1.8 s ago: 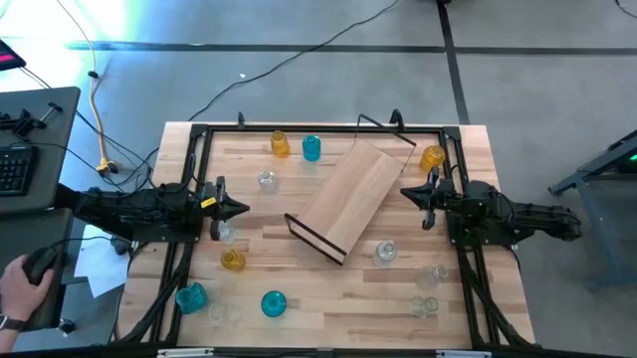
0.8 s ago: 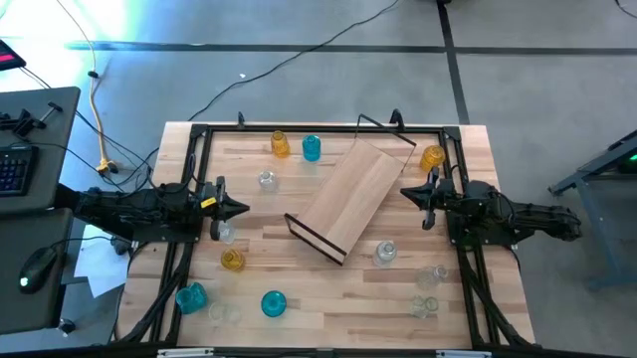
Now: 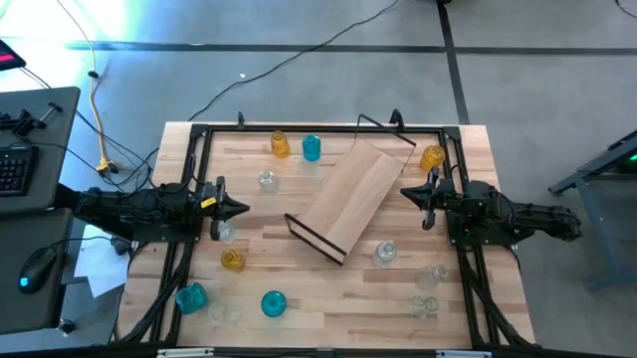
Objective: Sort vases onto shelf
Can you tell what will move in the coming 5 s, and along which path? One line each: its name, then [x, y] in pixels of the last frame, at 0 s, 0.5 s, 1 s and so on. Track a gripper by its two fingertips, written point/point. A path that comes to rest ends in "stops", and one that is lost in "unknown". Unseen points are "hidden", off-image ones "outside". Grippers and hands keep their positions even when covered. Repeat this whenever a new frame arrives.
robot's left gripper: [250, 209]/[250, 209] [250, 198]/[250, 198] [230, 169]/[230, 169] [240, 135]/[240, 135] [271, 107]/[271, 107] [284, 134]/[284, 134] [269, 177]/[269, 177] [262, 165]/[265, 175] [266, 176]/[267, 188] stops

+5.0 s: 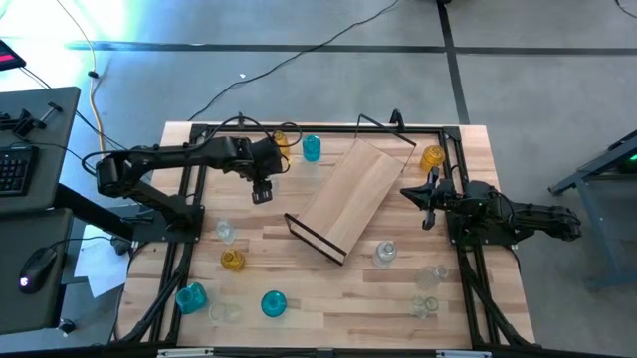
clear glass vase: [267, 182] [267, 182] [267, 182] [268, 182] [271, 179] [280, 171] [303, 156] [323, 149] [330, 162] [334, 171] [335, 174]
robot's left gripper: [268, 173]/[270, 185] [268, 174]/[271, 186] [270, 176]/[273, 188] [271, 178]/[272, 182] [272, 176]/[273, 178] [281, 166]/[282, 168] [301, 147]/[302, 149] [326, 149]/[326, 150] [329, 159]/[330, 161] [332, 169]/[332, 171] [333, 174]/[333, 175]

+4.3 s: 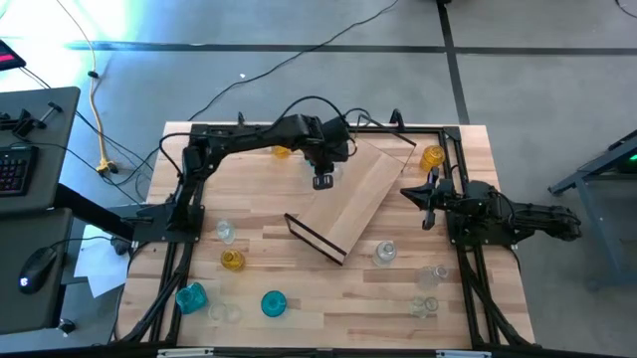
robot's left gripper: [331, 168]/[331, 170] [333, 173]/[333, 175] [333, 173]/[333, 176] [333, 173]/[333, 176] [333, 173]/[333, 176] [333, 173]/[333, 176] [333, 173]/[333, 178] [334, 171]/[334, 179] [337, 173]/[337, 181] [341, 164]/[341, 173] [327, 133]/[329, 142]

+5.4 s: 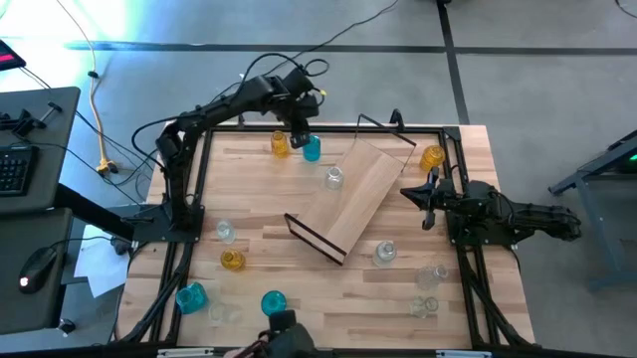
teal glass vase: [312, 148] [312, 148] [312, 148] [312, 148] [311, 150] [308, 153] [304, 161] [304, 166] [309, 173] [312, 187] [314, 200]
robot's left gripper: [307, 126]/[309, 133] [309, 135]/[310, 143] [311, 138]/[311, 146] [312, 141]/[312, 149] [312, 145]/[312, 146] [309, 147]/[309, 147] [309, 151]/[309, 151] [307, 160]/[307, 160] [304, 162]/[304, 162] [307, 181]/[307, 182] [311, 193]/[311, 194]

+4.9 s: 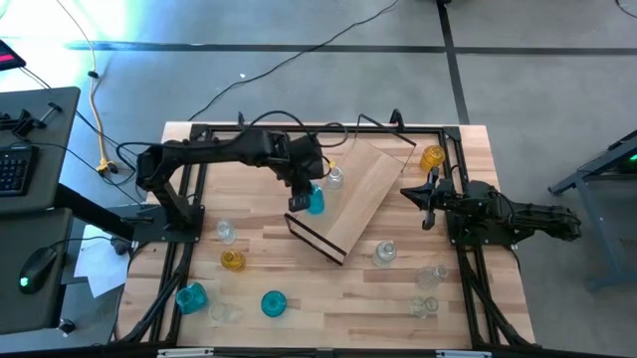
robot's left gripper: [312, 192]/[312, 192] [312, 195]/[312, 195] [317, 198]/[317, 200] [319, 200]/[319, 202] [321, 198]/[321, 202] [322, 199]/[322, 204] [317, 168]/[318, 174] [285, 162]/[286, 168] [266, 157]/[268, 162] [273, 143]/[276, 147] [278, 137]/[280, 141]

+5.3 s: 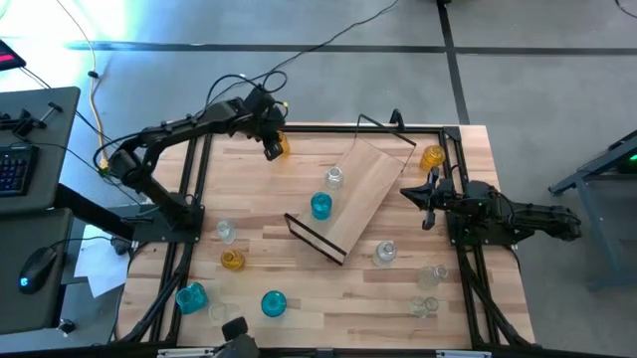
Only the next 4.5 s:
amber glass vase: [280, 145] [280, 145] [280, 145] [282, 146] [292, 146] [305, 143] [319, 141] [333, 143] [344, 147] [347, 153]
robot's left gripper: [280, 136]/[281, 140] [276, 135]/[278, 139] [280, 140]/[282, 144] [283, 142]/[283, 143] [290, 145]/[290, 145] [301, 135]/[301, 135] [317, 132]/[317, 132] [328, 137]/[328, 137] [344, 138]/[344, 138] [347, 144]/[347, 145]

